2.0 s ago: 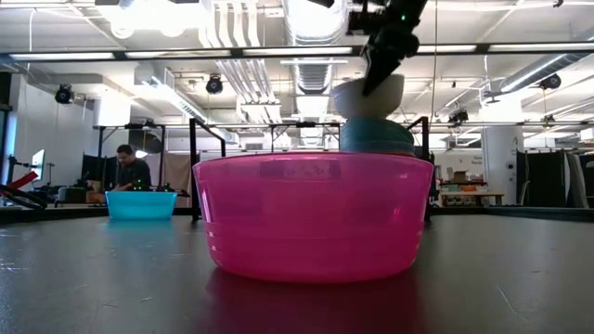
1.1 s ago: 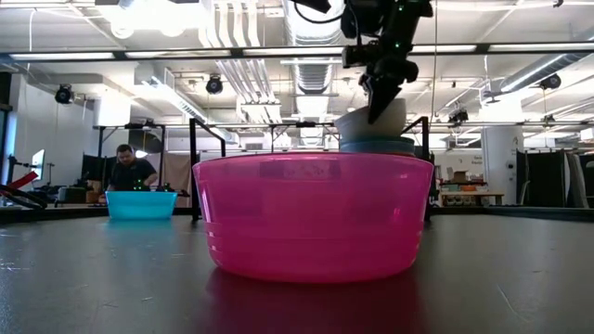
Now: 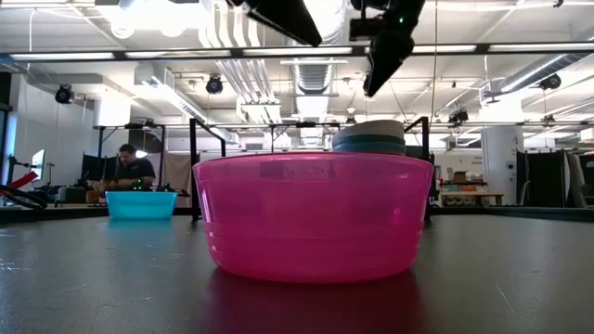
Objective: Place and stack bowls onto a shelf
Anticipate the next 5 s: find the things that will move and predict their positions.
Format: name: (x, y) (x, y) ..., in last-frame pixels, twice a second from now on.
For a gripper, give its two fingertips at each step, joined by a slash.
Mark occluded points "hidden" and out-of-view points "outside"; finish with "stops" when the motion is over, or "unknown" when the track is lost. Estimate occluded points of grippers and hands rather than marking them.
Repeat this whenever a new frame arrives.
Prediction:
left gripper: (316, 46)/(322, 40) (287, 143)/(295, 138) (284, 215)/(293, 210) (288, 195)/(294, 191) (290, 178)/(294, 175) (285, 179)/(291, 176) (281, 179)/(287, 176) (284, 162)/(290, 158) (291, 133)/(296, 128) (235, 99)/(238, 95) (159, 122)/(166, 121)
right gripper: (369, 97)/(364, 91) (369, 91)/(364, 86) (369, 90)/(364, 85) (373, 88)/(368, 83) (376, 87)/(371, 82) (377, 87)/(373, 81) (378, 86)/(374, 81) (380, 86)/(375, 81) (381, 86)/(376, 81) stops

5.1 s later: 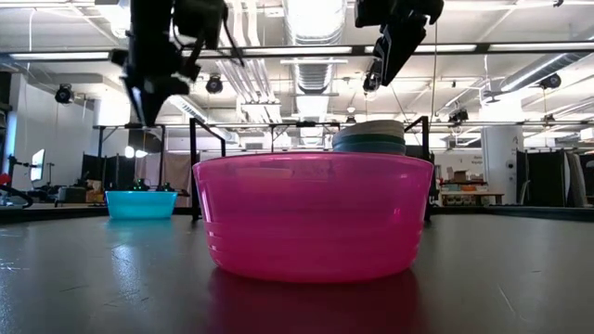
translucent blue bowl: (141, 205) (141, 205) (136, 203) (139, 197) (200, 105) (266, 28) (314, 0) hidden hidden hidden hidden
left gripper: (144, 127)/(152, 127) (140, 181)/(146, 180) (139, 209)/(144, 207) (150, 203)/(154, 201) (200, 94)/(204, 90) outside outside outside outside outside outside
right gripper: (385, 86)/(381, 81) (386, 86)/(381, 81) (386, 86)/(381, 81) (386, 86)/(381, 81) (380, 66)/(373, 61) outside outside outside outside outside outside

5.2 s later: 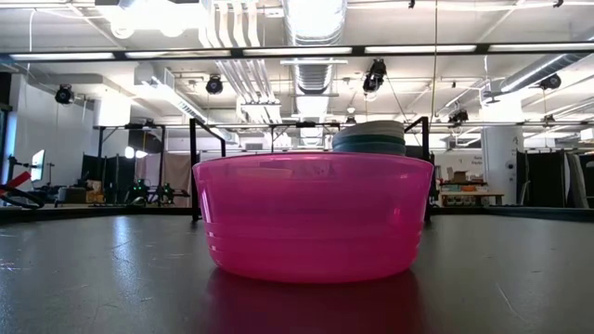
translucent blue bowl: hidden hidden hidden (352, 0) (353, 1) (352, 10) (347, 24) (328, 49) (287, 91) (262, 123) (261, 152)
left gripper: outside outside outside outside outside outside outside (300, 54)/(304, 49) (257, 65)/(260, 59) (219, 69)/(222, 63) (210, 65)/(213, 60)
right gripper: outside outside outside outside outside outside outside (338, 41)/(335, 35) (290, 95)/(288, 89) (260, 132)/(259, 126) (263, 160)/(260, 155)

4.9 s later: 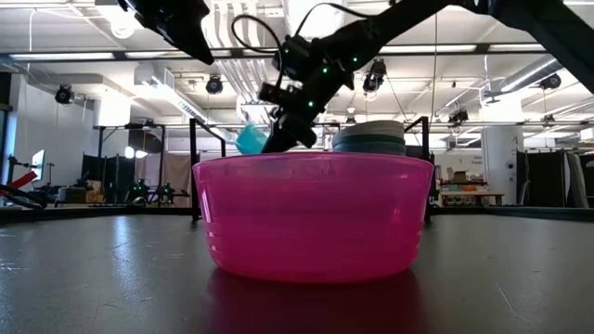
translucent blue bowl: (259, 149) (270, 162) hidden hidden hidden hidden hidden hidden hidden hidden hidden
translucent green bowl: hidden hidden hidden hidden hidden hidden hidden (0, 197) (140, 154) (242, 132) (284, 130)
left gripper: (210, 65)/(213, 60) (209, 66)/(213, 60) (210, 67)/(215, 61) (190, 87)/(200, 80) (160, 115)/(177, 107) outside outside outside (173, 134)/(177, 130) (244, 131)/(248, 127) (288, 136)/(293, 133)
right gripper: (259, 157)/(257, 152) (278, 171)/(274, 164) (284, 138)/(280, 132) (310, 106)/(300, 101) (364, 87)/(348, 90) (411, 87)/(397, 105) (421, 93)/(407, 109) (432, 98)/(418, 113) (420, 87)/(408, 98) (410, 63)/(402, 64) (406, 54)/(400, 50)

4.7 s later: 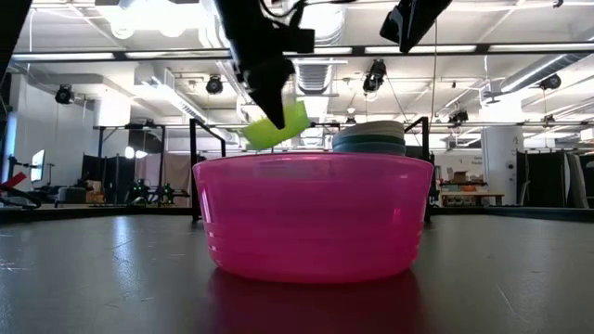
translucent green bowl: (276, 126) (283, 137) (281, 150) hidden hidden hidden hidden hidden hidden hidden (279, 173)
translucent pink bowl: (313, 216) (313, 216) (313, 216) (313, 216) (313, 216) (313, 216) (313, 216) (300, 216) (285, 200) (281, 160) (277, 120)
left gripper: (279, 129)/(284, 126) (287, 144)/(292, 141) (285, 160)/(290, 158) (283, 158)/(290, 157) (283, 139)/(290, 136) (258, 122)/(271, 111) (246, 152)/(262, 138) (246, 202)/(260, 194) (252, 204)/(262, 199) (257, 158)/(264, 154) (262, 113)/(266, 110)
right gripper: (407, 53)/(401, 49) (406, 54)/(401, 51) (407, 55)/(402, 51) (410, 55)/(404, 51) (425, 59)/(418, 58) (455, 70)/(445, 81) (493, 82)/(473, 97) (514, 81)/(489, 97) (511, 80)/(486, 96) (497, 89)/(474, 103) (484, 98)/(461, 109)

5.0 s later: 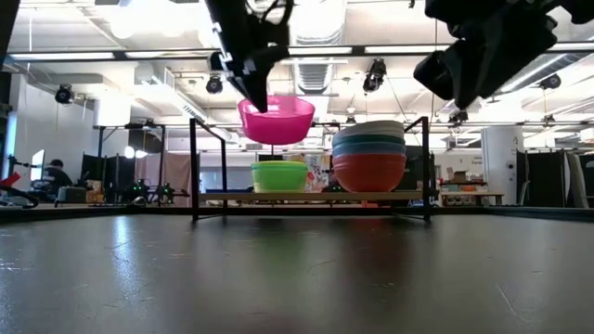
translucent pink bowl: (277, 120) (282, 130) (279, 150) (278, 161) (278, 165) stops
left gripper: (262, 113)/(266, 110) (263, 129)/(268, 126) (258, 148)/(264, 146) (258, 151)/(265, 148) (259, 142)/(269, 138) (264, 127)/(275, 121) (280, 83)/(291, 74) (277, 64)/(286, 52) (260, 61)/(268, 47) (241, 57)/(245, 41) (202, 47)/(202, 32)
right gripper: (484, 98)/(461, 109) (451, 97)/(443, 101) stops

